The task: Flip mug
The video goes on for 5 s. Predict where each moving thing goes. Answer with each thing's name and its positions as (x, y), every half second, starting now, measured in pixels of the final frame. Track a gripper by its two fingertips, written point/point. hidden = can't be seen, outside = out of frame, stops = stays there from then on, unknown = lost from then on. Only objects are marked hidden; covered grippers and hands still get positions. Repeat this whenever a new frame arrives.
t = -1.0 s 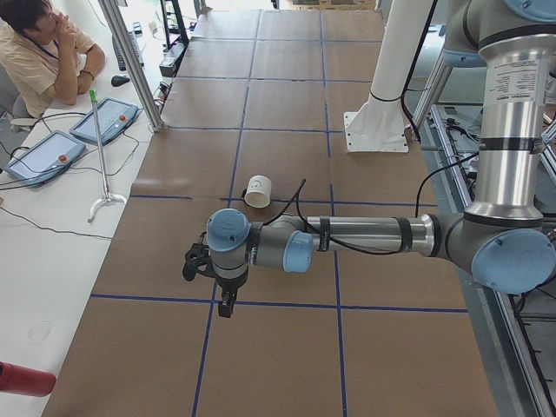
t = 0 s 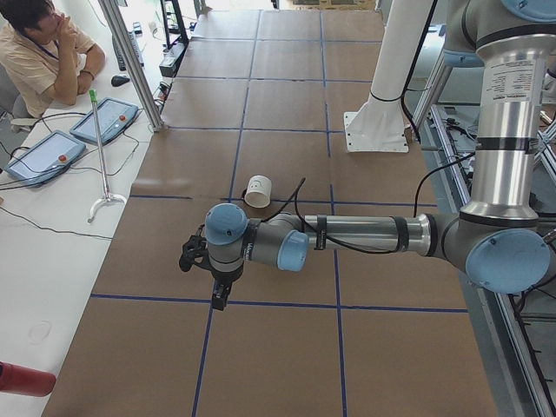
white mug with black handle: (257, 191) hidden hidden hidden hidden (257, 191) (257, 191) (257, 191) (257, 182) (256, 165) (259, 150)
black robot gripper: (217, 310)/(220, 305) (230, 278)/(233, 273) (242, 245)/(246, 241) (252, 219)/(256, 215) (254, 212)/(256, 207) (256, 205)/(257, 199) (257, 200)/(258, 194) (258, 195)/(258, 189) (257, 183)/(258, 178) (256, 166)/(257, 161) (258, 151)/(259, 146)

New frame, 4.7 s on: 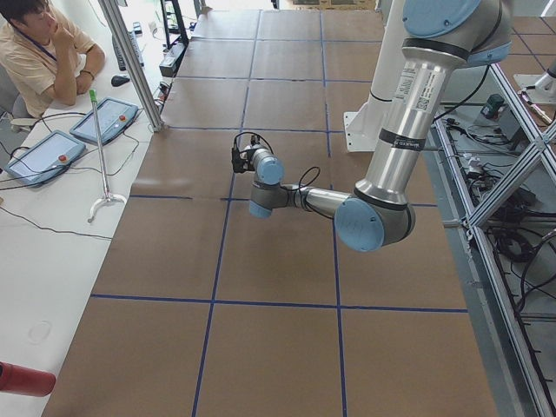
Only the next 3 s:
white mug with black handle: (256, 158) (261, 146) (266, 133) (271, 121) (271, 122) (271, 123) hidden
black robot gripper: (255, 160)/(256, 155) (260, 146)/(261, 141) (264, 131)/(265, 127) (268, 117)/(269, 113) (269, 115)/(270, 111) (261, 128)/(262, 124) (235, 173)/(237, 168)

